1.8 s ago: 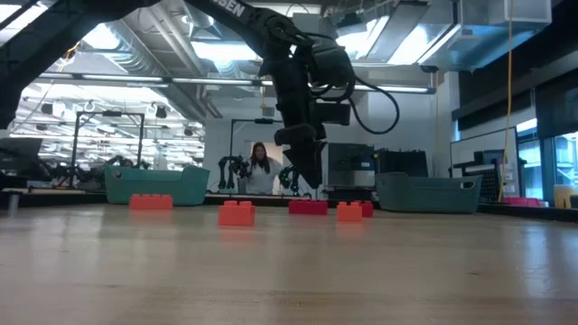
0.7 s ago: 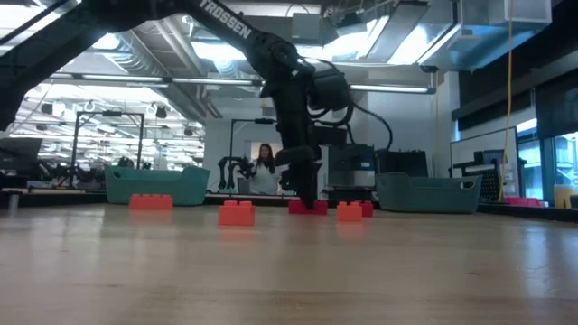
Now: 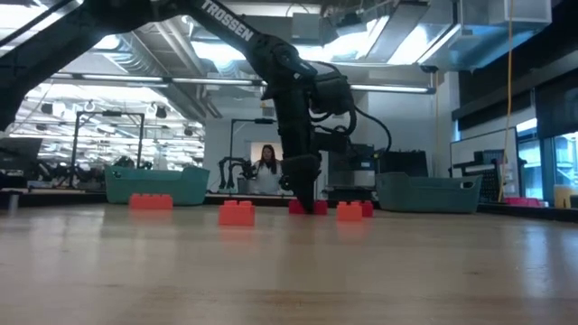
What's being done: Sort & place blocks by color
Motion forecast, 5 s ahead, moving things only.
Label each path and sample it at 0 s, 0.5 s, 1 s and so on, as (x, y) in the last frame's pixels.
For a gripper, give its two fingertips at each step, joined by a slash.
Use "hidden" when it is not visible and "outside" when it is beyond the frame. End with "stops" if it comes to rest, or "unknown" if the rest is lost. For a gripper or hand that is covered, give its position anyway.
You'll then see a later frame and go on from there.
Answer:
long red block: (308, 207) (307, 207) (327, 169) (347, 130) (365, 97) (395, 60) (435, 34) hidden hidden hidden hidden
robot's left gripper: (311, 208)/(311, 214) (309, 209)/(309, 213) (306, 210)/(306, 212) (340, 146)/(340, 146) (368, 106)/(367, 104) (400, 66)/(403, 56) (442, 40)/(456, 25) outside outside outside outside

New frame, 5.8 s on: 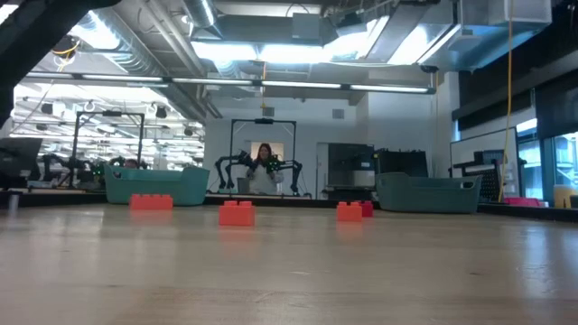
robot's left gripper: outside outside outside outside outside outside outside outside outside (402, 92)/(414, 68) (399, 82)/(398, 56)

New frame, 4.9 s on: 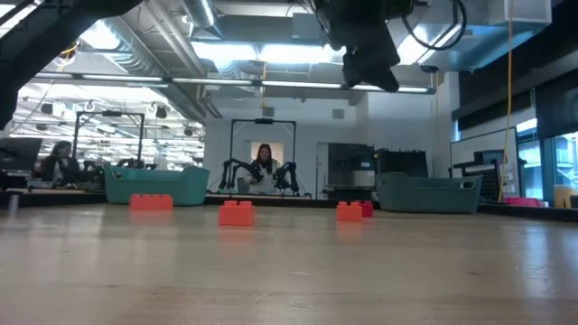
robot's left gripper: (396, 87)/(397, 63) (402, 50)/(396, 14) outside outside outside outside outside outside outside (360, 97)/(361, 87) (359, 156)/(361, 155)

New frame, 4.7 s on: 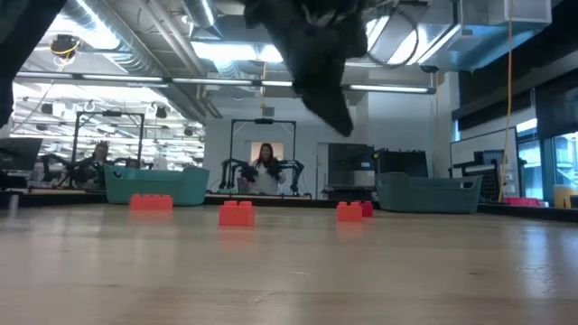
small orange block: (350, 211) (350, 211) (349, 211) (349, 211) (350, 211) (365, 179) (384, 118) (387, 68) (391, 15) hidden hidden
robot's left gripper: (352, 131)/(353, 125) (358, 175)/(359, 176) (355, 199)/(356, 205) (348, 215)/(348, 220) (348, 222)/(349, 227) (361, 204)/(365, 204) (396, 105)/(402, 102) (401, 86)/(405, 78) outside outside outside

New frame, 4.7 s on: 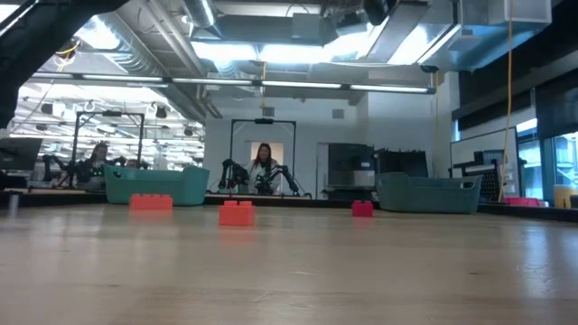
small orange block: hidden hidden hidden hidden hidden hidden hidden hidden (447, 13) (437, 50) (429, 111)
robot's left gripper: outside outside outside outside outside outside outside outside (369, 71)/(375, 52) (356, 76)/(363, 60) (345, 45)/(353, 28)
robot's right gripper: outside outside outside outside outside outside outside outside (446, 14)/(444, 15) (443, 50)/(445, 49) (427, 116)/(431, 116)

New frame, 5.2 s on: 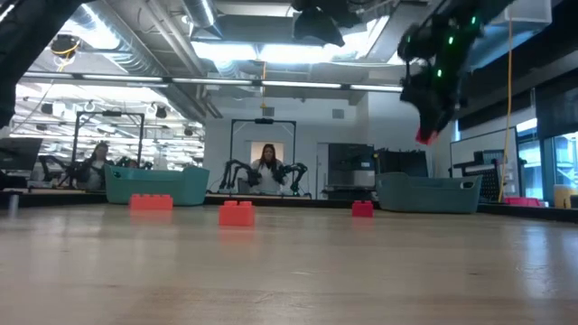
small orange block: (426, 135) hidden hidden hidden (421, 178) hidden hidden hidden hidden hidden hidden
robot's left gripper: (346, 43)/(353, 25) (346, 42)/(354, 24) (347, 41)/(356, 22) (347, 40)/(356, 22) (349, 37)/(358, 17) (352, 32)/(360, 11) (350, 33)/(359, 13) (307, 53)/(313, 33) (253, 81)/(254, 66) (247, 148)/(234, 141) (251, 182)/(240, 184)
robot's right gripper: (425, 137)/(431, 137) (426, 177)/(433, 177) (426, 200)/(432, 199) (424, 197)/(431, 196) (421, 181)/(428, 181) (418, 180)/(425, 181) (414, 177)/(424, 179) (397, 91)/(404, 98) (418, 14)/(419, 26) outside outside

